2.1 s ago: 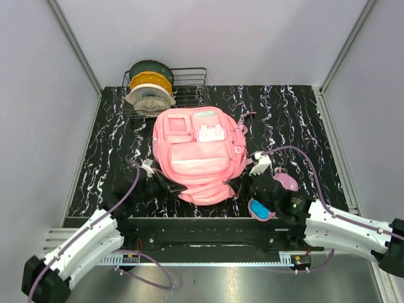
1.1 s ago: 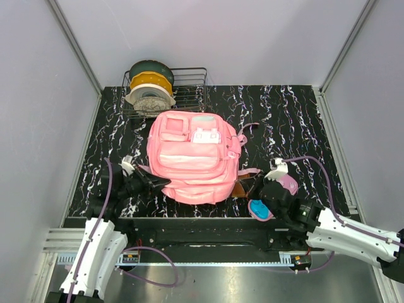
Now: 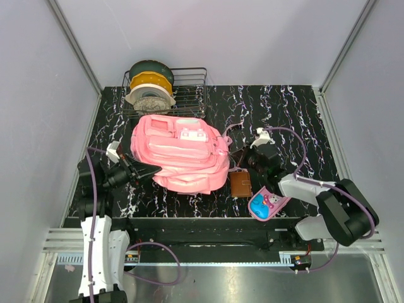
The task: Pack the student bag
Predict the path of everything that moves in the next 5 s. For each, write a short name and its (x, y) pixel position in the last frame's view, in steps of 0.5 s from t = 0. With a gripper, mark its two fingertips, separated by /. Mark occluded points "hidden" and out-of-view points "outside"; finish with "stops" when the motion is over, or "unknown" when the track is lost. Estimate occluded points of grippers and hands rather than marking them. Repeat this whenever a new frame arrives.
pink backpack: (182, 153) (182, 159) (184, 162) (184, 163) (184, 163) (184, 163) (184, 163) (184, 163) (189, 163) (195, 162) (197, 163)
robot's left gripper: (161, 167)/(161, 167) (162, 179)/(161, 169) (128, 156)/(144, 146) (138, 169)/(155, 160) (144, 175)/(162, 167) (142, 181)/(159, 171) (146, 180)/(162, 170) (147, 180)/(164, 170) (154, 179)/(168, 168) (155, 172)/(167, 159) (156, 160)/(167, 148)
robot's right gripper: (232, 154)/(232, 154) (233, 147)/(233, 147) (233, 162)/(234, 162) (231, 157)/(243, 159) (219, 154)/(226, 155) (218, 148)/(225, 151) (217, 149)/(222, 153) (217, 150)/(217, 150) (223, 152)/(223, 152) (224, 160)/(224, 160) (222, 172)/(222, 172)

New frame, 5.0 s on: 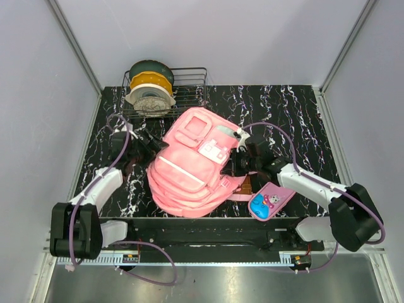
pink backpack: (197, 163) (198, 164) (198, 164) (198, 164) (198, 165) (199, 162) (211, 149) (219, 141) stops
brown leather wallet: (241, 184) (239, 187) (239, 187) (239, 187) (239, 187) (237, 190) (231, 193) stops
robot's left gripper: (156, 157)/(168, 145) (166, 130)/(179, 122) (165, 137)/(180, 135) (169, 156)/(184, 154) (170, 156)/(185, 154) (168, 153)/(183, 151) (174, 143)/(184, 137) (201, 159)/(216, 162) (208, 171)/(221, 167) (207, 170)/(215, 165) (207, 167)/(209, 166)
robot's right gripper: (221, 172)/(221, 172) (213, 171)/(224, 168) (241, 116)/(256, 119) (225, 112)/(234, 114) (211, 125)/(219, 125) (214, 122)/(215, 122) (240, 115)/(241, 115) (248, 113)/(249, 113) (250, 116)/(251, 116) stops

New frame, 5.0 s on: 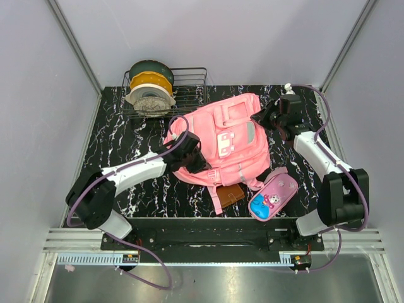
robot's left gripper: (207, 167)/(209, 166) (208, 167)/(208, 167) (189, 168)/(189, 168) (174, 162)/(174, 162) (183, 153)/(183, 153) (200, 159)/(200, 159) (204, 159)/(204, 159) (205, 158)/(205, 158) (204, 158)/(204, 158) (205, 159)/(205, 159) (199, 156)/(199, 156)
robot's right gripper: (253, 118)/(254, 118) (254, 118)/(254, 118) (254, 118)/(254, 118) (253, 118)/(253, 119) (251, 102)/(260, 109) (221, 152)/(226, 160) (220, 153)/(223, 161) (222, 157)/(225, 164) (221, 159)/(223, 163) (223, 159)/(223, 159) (241, 151)/(241, 151)

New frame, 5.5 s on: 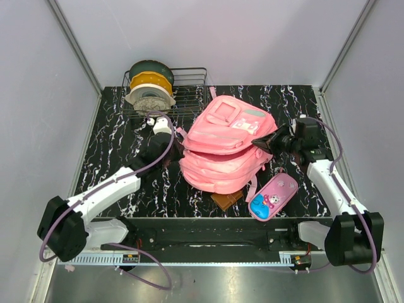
pink backpack: (227, 145) (232, 142) (234, 140) (236, 140) stops
pink and blue pencil case: (273, 197) (273, 197) (273, 197) (273, 197) (273, 197) (273, 197) (273, 197) (271, 193) (268, 186) (268, 179) (280, 167)
robot's left gripper: (181, 147)/(181, 147) (173, 139)/(193, 142) (225, 143)/(236, 164) (230, 142)/(238, 158) (235, 143)/(235, 143) (235, 140)/(236, 140) stops
robot's right gripper: (254, 141)/(254, 141) (257, 138)/(257, 138) (257, 134)/(257, 134) (257, 133)/(257, 133) (258, 133)/(258, 133) (271, 132)/(281, 145) (277, 179)/(287, 200) (275, 191)/(285, 211) (269, 181)/(275, 200) (271, 180)/(272, 181) (282, 168)/(283, 170)

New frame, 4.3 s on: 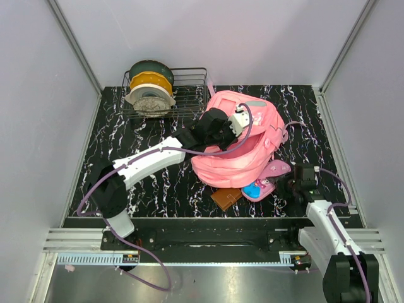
pink backpack: (238, 139) (238, 139) (238, 139) (237, 139) (235, 140) (235, 141) (235, 141) (235, 141) (235, 142) (239, 137) (246, 127)
pink and blue pencil case: (266, 181) (276, 171) (265, 160) (242, 157) (236, 146) (231, 143) (227, 142) hidden hidden hidden hidden
robot's left gripper: (236, 139)/(236, 139) (235, 138)/(235, 138) (234, 137)/(235, 137) (234, 134)/(234, 134) (234, 137)/(234, 138) (232, 135)/(232, 135) (233, 135)/(233, 135) (212, 124)/(231, 138) (185, 134)/(203, 139) (199, 142)/(210, 144) (203, 141)/(215, 144)
robot's right gripper: (269, 180)/(271, 186) (279, 175)/(280, 177) (267, 161)/(268, 163) (245, 156)/(246, 158) (243, 142)/(244, 144) (235, 131)/(239, 142) (246, 137)/(252, 149) (257, 150)/(265, 163) (241, 148)/(251, 161) (247, 147)/(248, 148) (260, 124)/(264, 128)

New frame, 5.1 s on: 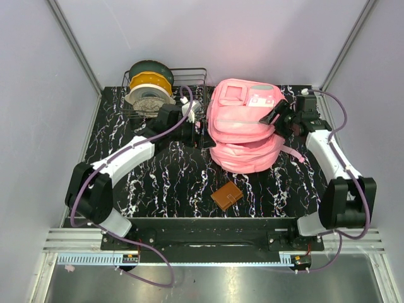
pink backpack: (247, 125) (248, 125) (249, 125) (251, 126) (255, 131) (257, 138) (252, 139) (254, 139) stops
robot's left gripper: (203, 141)/(215, 144) (203, 122)/(217, 124) (209, 127)/(220, 128) (220, 130)/(222, 129) (227, 136)/(229, 136) (227, 141)/(229, 141) (224, 141)/(226, 140) (226, 142)/(229, 142) stops
robot's right gripper: (261, 121)/(272, 130) (252, 134)/(261, 143) (246, 145)/(255, 156) (244, 147)/(253, 158) (248, 149)/(255, 159) (252, 161)/(259, 171) (242, 148)/(247, 157) (230, 157)/(234, 164) (229, 155)/(231, 162) (228, 158)/(230, 164) (226, 158)/(229, 165)

